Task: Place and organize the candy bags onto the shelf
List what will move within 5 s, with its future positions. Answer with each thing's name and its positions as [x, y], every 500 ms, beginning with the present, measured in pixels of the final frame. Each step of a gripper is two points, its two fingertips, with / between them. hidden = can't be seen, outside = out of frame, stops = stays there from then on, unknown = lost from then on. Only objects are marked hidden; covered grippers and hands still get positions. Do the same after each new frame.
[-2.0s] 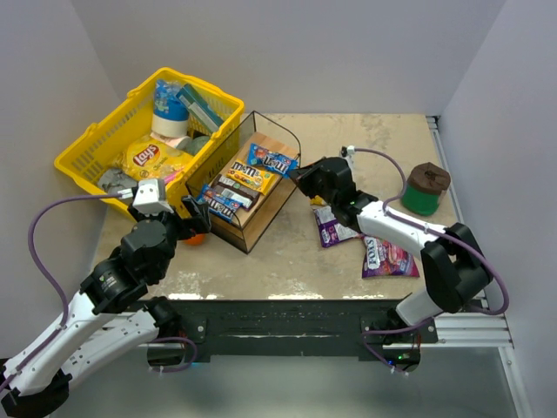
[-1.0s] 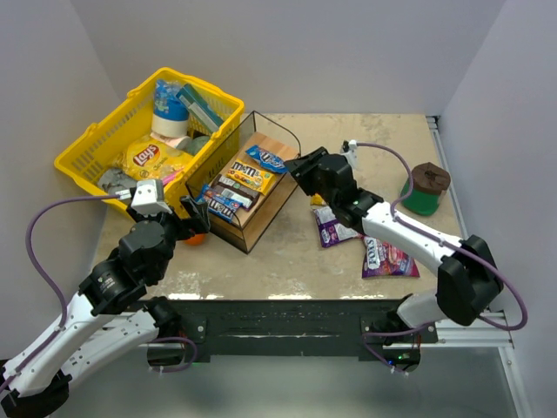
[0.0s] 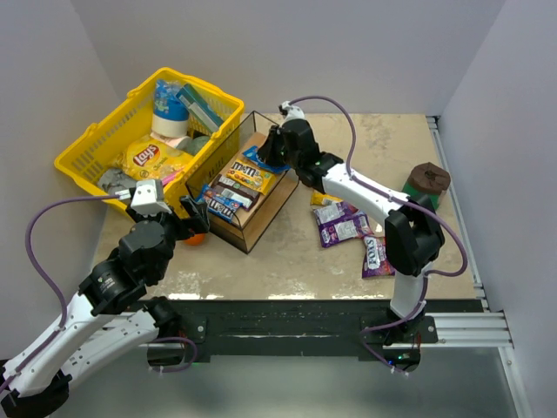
robot's right gripper: [259, 152]/[259, 152] [256, 156]/[256, 156] [256, 155]/[256, 155] [261, 141]/[274, 140] [335, 169]/[350, 175] [337, 199]/[350, 203] [319, 219]/[331, 223] [335, 195]/[349, 200] [342, 192]/[356, 198] [341, 197]/[345, 198] [335, 193]/[335, 193]

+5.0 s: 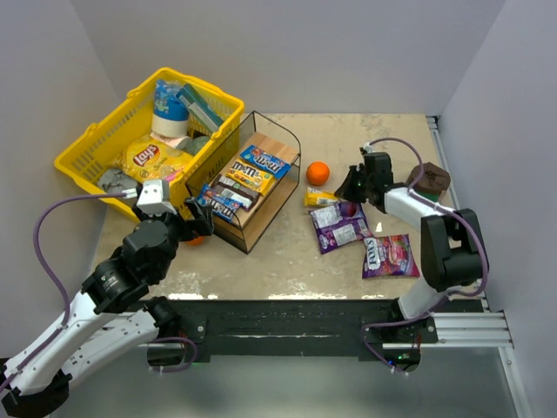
small yellow candy bag: [325, 199] [321, 192] [296, 169] [281, 147] [273, 145] [275, 146] stops
robot's right gripper: [336, 194]/[336, 194] [335, 186]/[335, 186] [309, 166]/[309, 166] [299, 151]/[299, 151] [292, 146]/[292, 146] [292, 149]/[292, 149] [290, 147]/[293, 153] [292, 137]/[299, 145] [276, 145]/[277, 146] [274, 147]/[274, 148] [277, 132]/[281, 134]

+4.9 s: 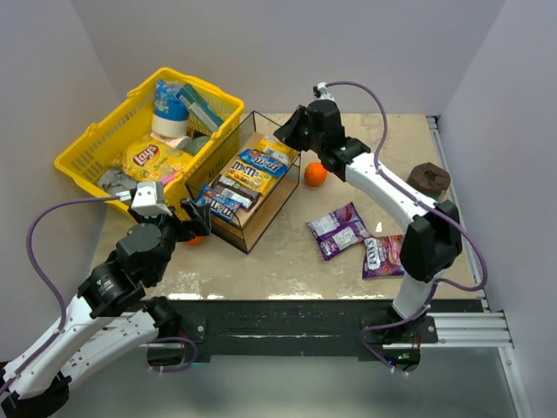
purple candy bag with white labels: [339, 232] [339, 232] [339, 232] [331, 234] [322, 240] [311, 248] [311, 248] [312, 247] [301, 233] [290, 213] [265, 214]
robot's left gripper: [174, 207]/[207, 204] [175, 208]/[208, 205] [196, 209]/[228, 215] [198, 209]/[229, 216] [198, 209]/[229, 215] stops
robot's right gripper: [276, 133]/[278, 134] [307, 177]/[323, 182] [347, 220]/[363, 226] [339, 233]/[348, 237] [313, 247]/[325, 253] [332, 230]/[350, 238] [323, 242]/[339, 247] [329, 245]/[329, 245] [316, 223]/[316, 223] [304, 201]/[304, 201] [277, 204]/[277, 204]

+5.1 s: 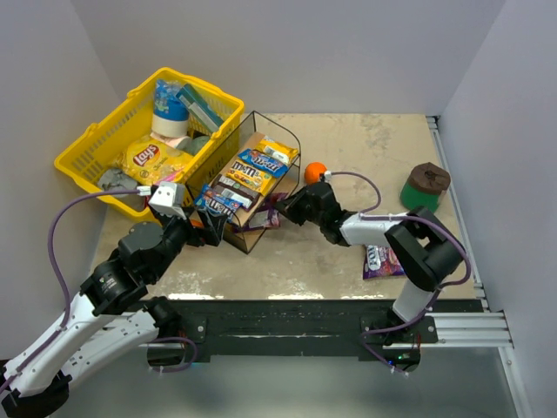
purple candy bag with white labels: [261, 214] [251, 219] [252, 224] [251, 225] [255, 226] [256, 226] [247, 226] stops
robot's right gripper: [274, 206]/[274, 206] [259, 220]/[264, 225] [260, 233]/[266, 237] [259, 236]/[270, 242] [263, 227]/[276, 234] [274, 226]/[278, 228] [260, 225]/[262, 226] [254, 223]/[258, 226] [316, 204]/[331, 217] [356, 226]/[377, 231] [359, 240]/[378, 243]

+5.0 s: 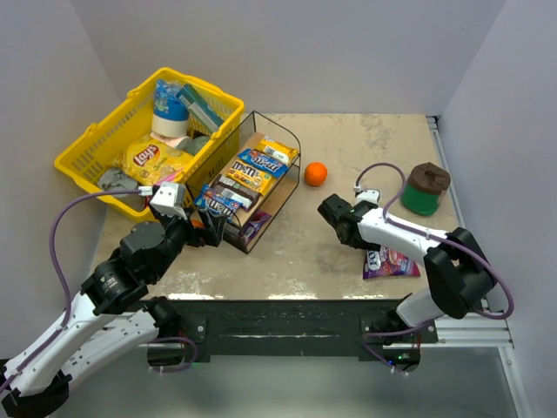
purple and pink Fox's candy bag: [389, 256] [389, 256] [378, 255] [338, 238] [329, 234] [329, 234] [329, 234] [328, 232] [320, 225] [301, 204] [279, 188]
robot's right gripper: [358, 240]/[377, 244] [356, 244]/[371, 248] [359, 245]/[359, 245] [306, 209]/[316, 213] [330, 205]/[345, 215] [342, 227]/[358, 237] [342, 235]/[351, 242] [345, 239]/[345, 239] [333, 220]/[333, 220] [314, 200]/[314, 200] [293, 181]/[293, 181]

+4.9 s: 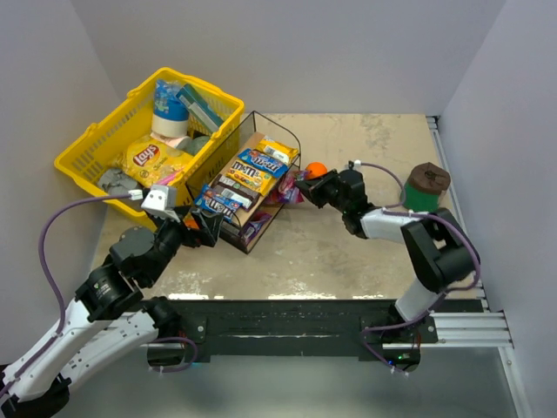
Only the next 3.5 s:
purple and pink Fox's candy bag: [281, 188] [267, 186] [269, 188] [268, 188] [266, 188] [267, 189] [271, 189] [272, 189]
robot's left gripper: [189, 206]/[221, 212] [190, 206]/[222, 213] [190, 206]/[222, 213] [190, 206]/[222, 213] [189, 206]/[221, 213] [187, 207]/[219, 213] [176, 207]/[209, 207] [166, 208]/[200, 206]
robot's right gripper: [295, 183]/[295, 183] [280, 181]/[280, 181] [282, 185]/[284, 191] [285, 179]/[289, 186] [277, 186]/[277, 187] [278, 181]/[280, 183] [319, 184]/[332, 198] [346, 185]/[369, 195]

